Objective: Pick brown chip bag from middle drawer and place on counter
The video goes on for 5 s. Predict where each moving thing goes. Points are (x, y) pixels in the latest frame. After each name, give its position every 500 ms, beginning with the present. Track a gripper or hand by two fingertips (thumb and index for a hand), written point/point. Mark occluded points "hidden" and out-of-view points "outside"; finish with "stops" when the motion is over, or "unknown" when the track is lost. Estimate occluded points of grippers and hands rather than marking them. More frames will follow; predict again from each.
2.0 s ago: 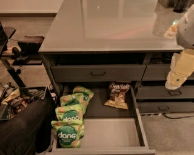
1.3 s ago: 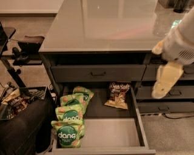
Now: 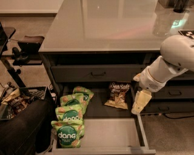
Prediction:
robot gripper: (134, 113)/(134, 79) (130, 114)/(133, 82) (125, 114)/(134, 87) (124, 111)/(137, 89) (122, 110)/(136, 89) (119, 106)/(133, 89) (115, 99)/(130, 91) (114, 99)/(129, 91) (113, 98)/(128, 91) (112, 97)/(127, 92) (112, 97)/(126, 91)
human hand: outside (5, 103)/(2, 97) (4, 102)/(1, 94) (4, 99)/(2, 92) outside outside outside outside outside outside outside

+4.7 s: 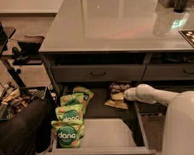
robot gripper: (112, 97)/(126, 92) (112, 96)/(125, 91) (111, 96)/(125, 91) (111, 95)/(125, 90) (111, 95)/(125, 90) (112, 96)/(125, 91) (109, 98)/(123, 93) (107, 100)/(122, 94) (106, 100)/(121, 95) (106, 100)/(120, 95) (105, 100)/(119, 94)

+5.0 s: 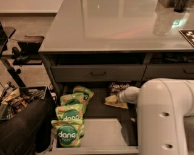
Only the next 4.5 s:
brown Sea Salt chip bag: (118, 94) (118, 94) (118, 94) (118, 93) (118, 93) (121, 97) (124, 100) (126, 102) (126, 100) (126, 99)
robot gripper: (105, 100)/(119, 94) (107, 99)/(118, 95) (108, 99)/(117, 96) (109, 98)/(116, 97) (110, 98)/(116, 97) (114, 104)/(120, 103) (118, 109)/(124, 108) (121, 113)/(127, 111) (123, 113)/(128, 111) (124, 112)/(129, 111)

